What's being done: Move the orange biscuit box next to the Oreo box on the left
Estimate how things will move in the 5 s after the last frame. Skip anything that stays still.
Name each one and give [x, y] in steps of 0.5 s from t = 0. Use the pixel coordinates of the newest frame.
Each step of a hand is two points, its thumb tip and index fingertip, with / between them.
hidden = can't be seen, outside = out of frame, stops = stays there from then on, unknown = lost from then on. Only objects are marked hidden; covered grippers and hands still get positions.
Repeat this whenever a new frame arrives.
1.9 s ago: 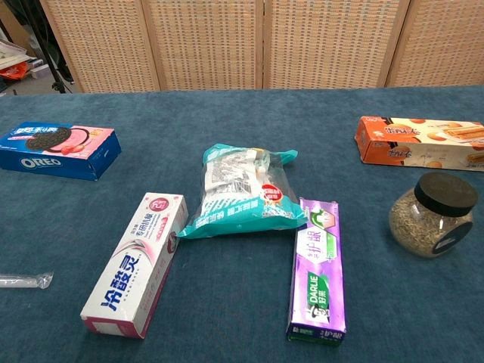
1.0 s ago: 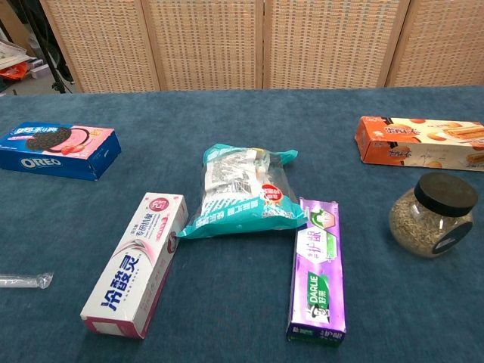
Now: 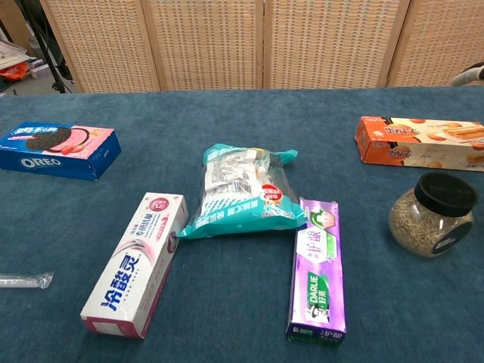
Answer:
orange biscuit box: [427, 143] [427, 143] [427, 143] [426, 144] [417, 137] [382, 122] [319, 109] [274, 121] [260, 128] [252, 132] [254, 132]
right robot hand: [482, 144]/[451, 84] [474, 155]/[443, 99] [466, 164]/[440, 112] [461, 163]/[445, 122] [450, 155]/[437, 115] [413, 139]/[402, 100] [350, 127]/[340, 88] [306, 138]/[299, 99] [290, 144]/[286, 105] [288, 142]/[285, 100] [314, 127]/[310, 76]

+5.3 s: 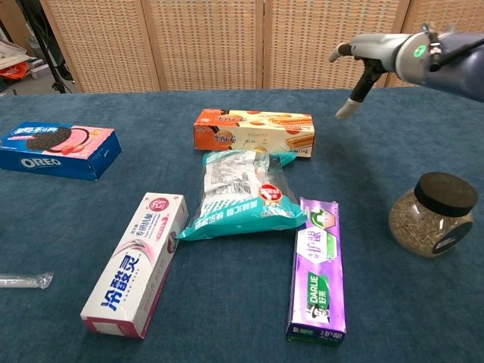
left robot hand: outside [0, 238]/[11, 150] [14, 219]/[51, 136] [75, 168]/[106, 99] [144, 118]/[173, 69] [202, 106]/[226, 69] [240, 126]/[263, 92] [245, 140]/[266, 105] [237, 149]/[261, 112] [234, 148]/[254, 112] [233, 139]/[252, 106]
right robot hand: [337, 117]/[330, 61] [439, 141]/[427, 54] outside outside outside outside outside outside outside outside outside

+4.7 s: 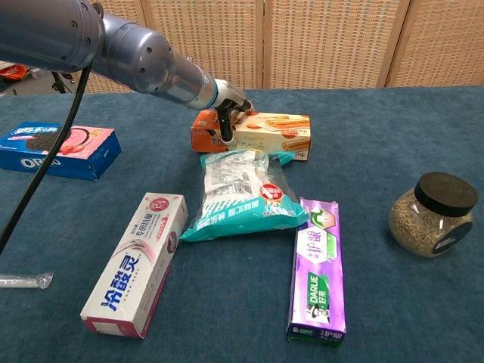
orange biscuit box: [250, 135] [250, 126] [242, 89] [239, 71] [113, 33] [38, 60] [11, 106] [6, 145] [7, 168] [15, 172] [20, 181]
left robot hand: [234, 147]/[252, 113] [233, 133]/[253, 102] [226, 98]/[243, 66] [217, 80]/[242, 45] [81, 42]/[112, 8] outside outside outside outside [0, 189]/[5, 141] [0, 197]/[3, 140]

